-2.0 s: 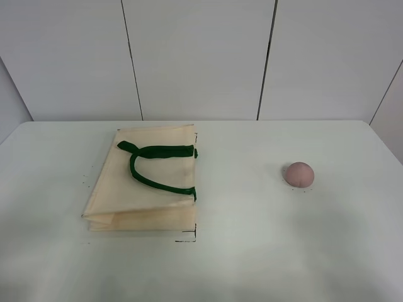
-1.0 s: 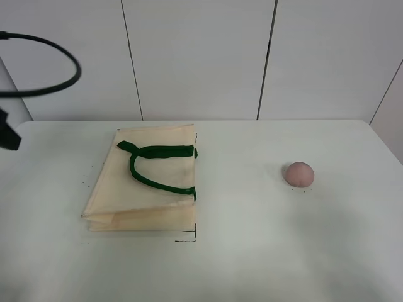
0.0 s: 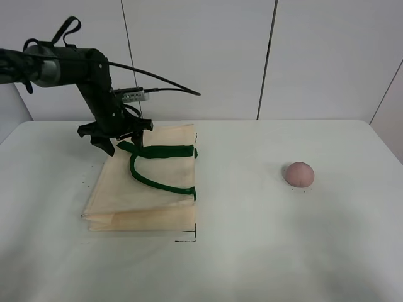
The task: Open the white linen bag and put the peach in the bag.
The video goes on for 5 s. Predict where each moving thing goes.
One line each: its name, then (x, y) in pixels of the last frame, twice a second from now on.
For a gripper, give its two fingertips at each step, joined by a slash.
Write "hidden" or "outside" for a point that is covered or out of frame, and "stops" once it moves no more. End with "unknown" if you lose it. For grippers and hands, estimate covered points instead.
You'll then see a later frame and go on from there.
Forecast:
white linen bag with green handles: (147, 180) (147, 180) (147, 180) (143, 174) (141, 165) (147, 157) stops
pink peach: (299, 175) (299, 175) (299, 175) (299, 175) (299, 175) (299, 175) (299, 175) (299, 175) (299, 174) (272, 135) (205, 110)
left gripper: (112, 156)/(140, 150) (121, 174)/(147, 172) (131, 176)/(136, 175) (119, 97)/(123, 96) (111, 56)/(116, 54) (105, 42)/(109, 41) stops
right gripper: outside outside outside outside outside outside (314, 157)/(357, 154) (288, 173)/(323, 168) (290, 177)/(309, 171) (268, 137)/(282, 130) (202, 112)/(217, 104)

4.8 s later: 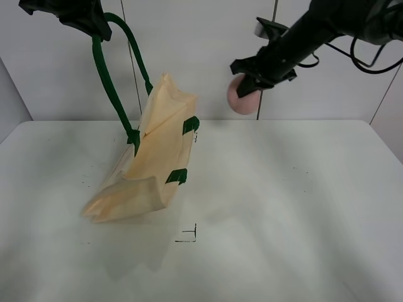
pink peach: (243, 95) (167, 126) (154, 155) (145, 163) stops
right gripper: (240, 97)/(256, 89) (163, 127)/(179, 119) (149, 141)/(177, 134) (176, 142)/(211, 134) (250, 131)/(286, 126) (279, 126)/(315, 123) (299, 125)/(340, 122) (349, 177)/(382, 175) outside outside outside

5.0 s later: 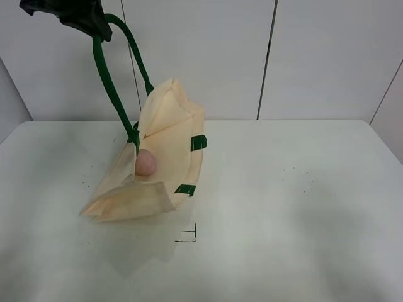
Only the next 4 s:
white linen bag with green handles: (152, 160) (154, 171) (156, 181) stops
left gripper: (105, 41)/(110, 40) (127, 92)/(131, 91) (144, 136)/(152, 134) (104, 138)/(128, 137) (63, 138)/(94, 136) (26, 160)/(54, 157) (0, 198)/(14, 194) outside outside

